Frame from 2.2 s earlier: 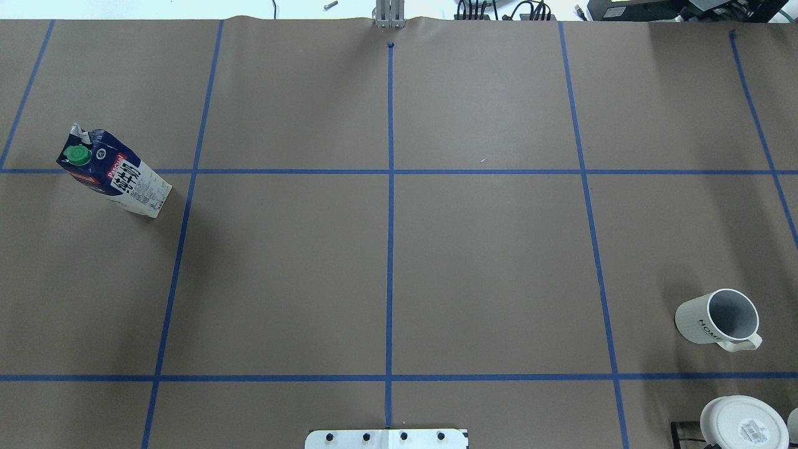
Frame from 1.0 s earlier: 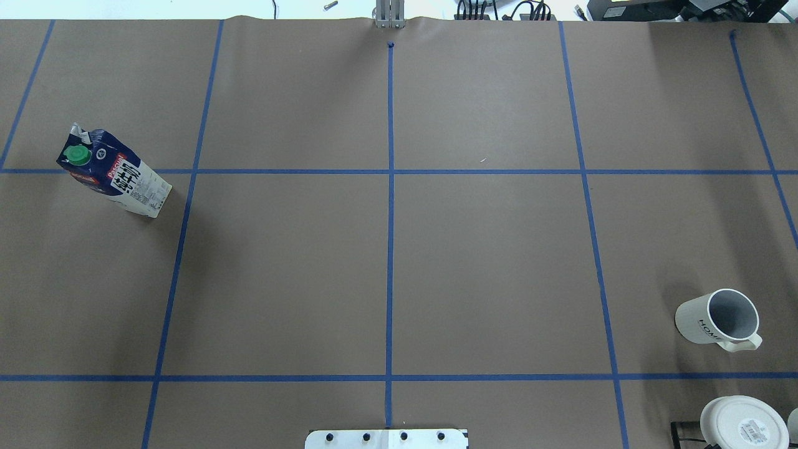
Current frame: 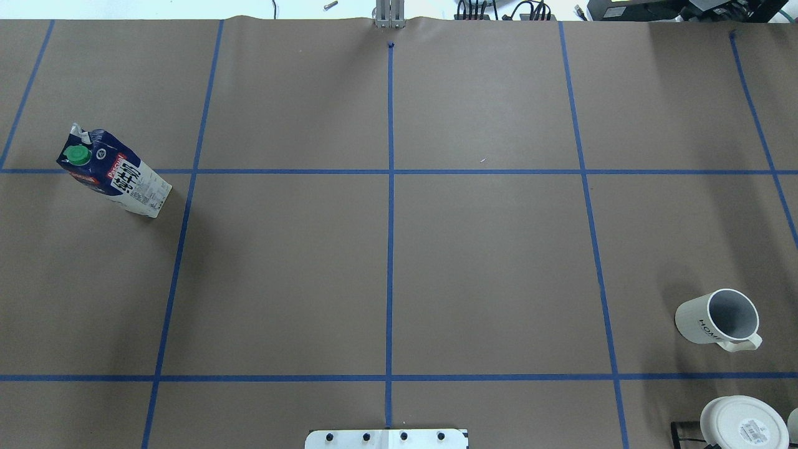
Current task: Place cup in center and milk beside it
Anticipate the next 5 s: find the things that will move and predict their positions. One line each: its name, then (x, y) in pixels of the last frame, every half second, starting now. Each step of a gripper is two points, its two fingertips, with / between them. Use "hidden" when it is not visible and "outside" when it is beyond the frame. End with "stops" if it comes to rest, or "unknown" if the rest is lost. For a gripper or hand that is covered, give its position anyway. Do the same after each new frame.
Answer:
robot's right gripper: outside outside outside outside (770, 145)/outside (720, 202)/(766, 198) (737, 267)/(781, 256) (738, 298)/(783, 284) (730, 308)/(772, 294) (723, 308)/(765, 294) (728, 308)/(736, 305)

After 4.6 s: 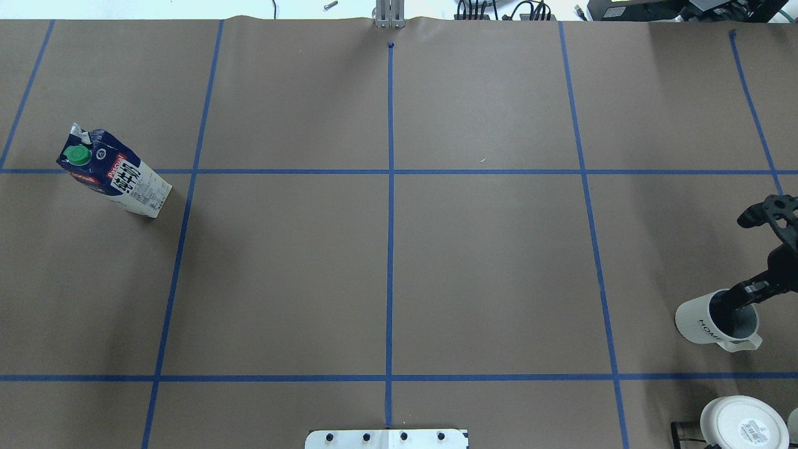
white mug: (717, 319) (707, 304) (669, 231) (575, 153) (448, 117) (419, 141) (401, 156) stops
robot's left gripper: outside outside outside outside outside outside outside outside outside (29, 157)/(80, 175) (59, 150)/(109, 166)
robot's right gripper: (722, 309)/(759, 296) (729, 305)/(732, 304) (710, 227)/(712, 227) (606, 124)/(609, 124) (472, 117)/(474, 118) (425, 144)/(427, 145) (411, 145)/(431, 151) (428, 106)/(473, 119) (499, 97)/(544, 109) (541, 111)/(586, 119) (542, 115)/(587, 122)

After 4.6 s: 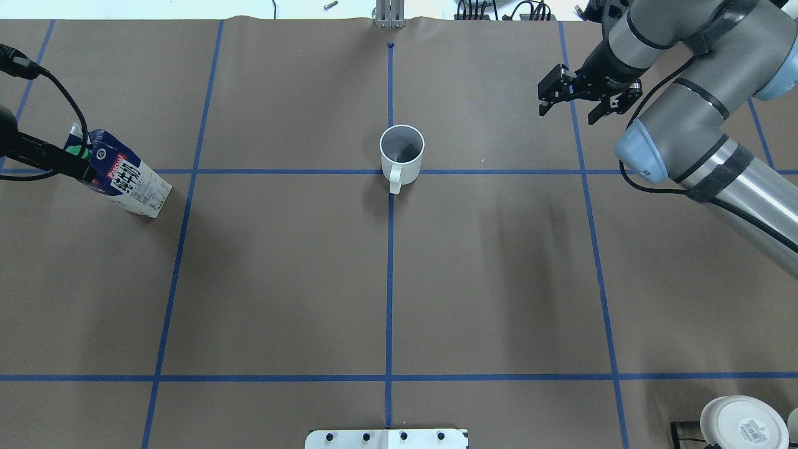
blue and white milk carton: (115, 172) (115, 172) (115, 172) (115, 172) (115, 172) (115, 172) (115, 172) (115, 172) (140, 151) (216, 119) (318, 111)
robot's left gripper: (40, 157)/(92, 175) (58, 148)/(108, 165) (47, 142)/(98, 157) (55, 137)/(105, 151) (61, 137)/(111, 150) (63, 141)/(112, 155) (70, 148)/(116, 160) (83, 154)/(109, 161) (100, 133)/(128, 140) (184, 91)/(213, 94) (298, 86)/(324, 83)

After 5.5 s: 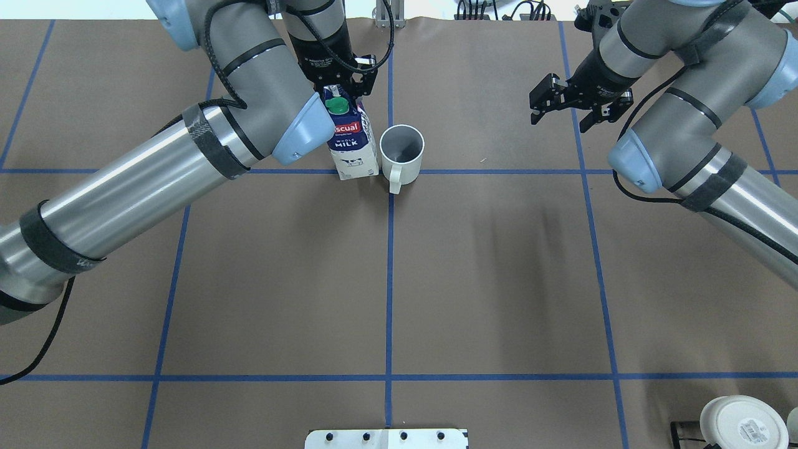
robot's left gripper: (327, 111)/(352, 108) (332, 121)/(357, 119) (322, 120)/(363, 116) (287, 88)/(343, 81) (125, 84)/(185, 75) outside/(10, 77) outside outside outside outside outside
robot's right gripper: (535, 121)/(580, 128) (535, 121)/(580, 128) (535, 121)/(580, 128) (556, 131)/(600, 137) (590, 126)/(635, 131) (667, 103)/(716, 107) (763, 109)/outside outside outside outside outside

